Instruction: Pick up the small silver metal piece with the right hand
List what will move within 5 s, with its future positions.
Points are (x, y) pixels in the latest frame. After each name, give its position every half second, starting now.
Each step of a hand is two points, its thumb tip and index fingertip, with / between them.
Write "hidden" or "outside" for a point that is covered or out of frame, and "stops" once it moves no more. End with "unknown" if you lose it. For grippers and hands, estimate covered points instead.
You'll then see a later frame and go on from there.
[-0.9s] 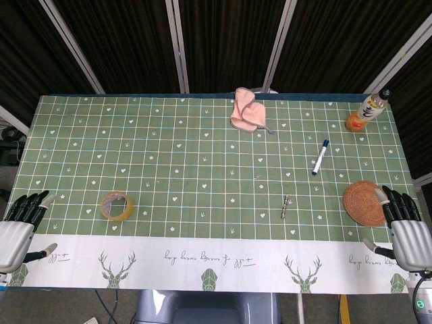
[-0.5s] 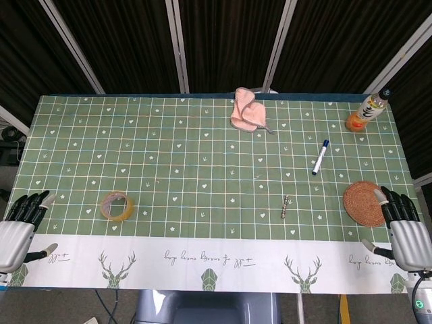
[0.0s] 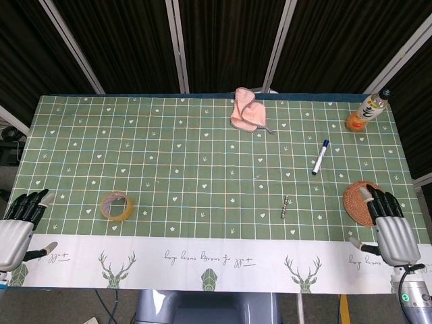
small silver metal piece: (285, 207) (285, 207) (285, 207) (285, 207) (285, 207) (285, 207) (285, 205) (285, 205) (286, 203) (289, 201) (292, 200)
right hand: (350, 238)/(360, 188) (324, 224)/(339, 177) (305, 218)/(322, 174) (293, 219)/(311, 176) (286, 220)/(304, 178) (282, 215)/(301, 177) (277, 213)/(297, 175) (275, 215)/(294, 177) (282, 214)/(301, 178) (290, 210)/(310, 176) (296, 205)/(314, 170)

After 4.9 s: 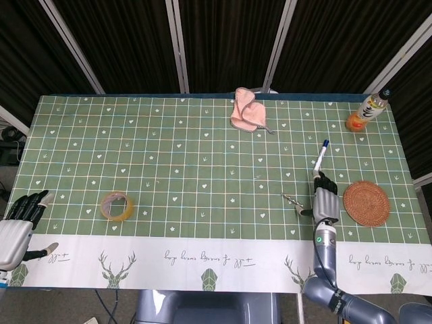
small silver metal piece: (292, 200) (292, 199) (290, 201) (290, 202) (289, 201) (287, 200) (287, 200) (287, 200) (284, 198) (281, 185) (272, 175)
right hand: (296, 206)/(314, 171) (296, 202)/(313, 168) (284, 198)/(295, 177) (284, 198)/(292, 185) (282, 197)/(288, 187) (279, 198)/(285, 189) (279, 199)/(283, 190) (278, 198)/(281, 192) (275, 195)/(278, 191) (276, 181)/(279, 177) (271, 170)/(273, 166)

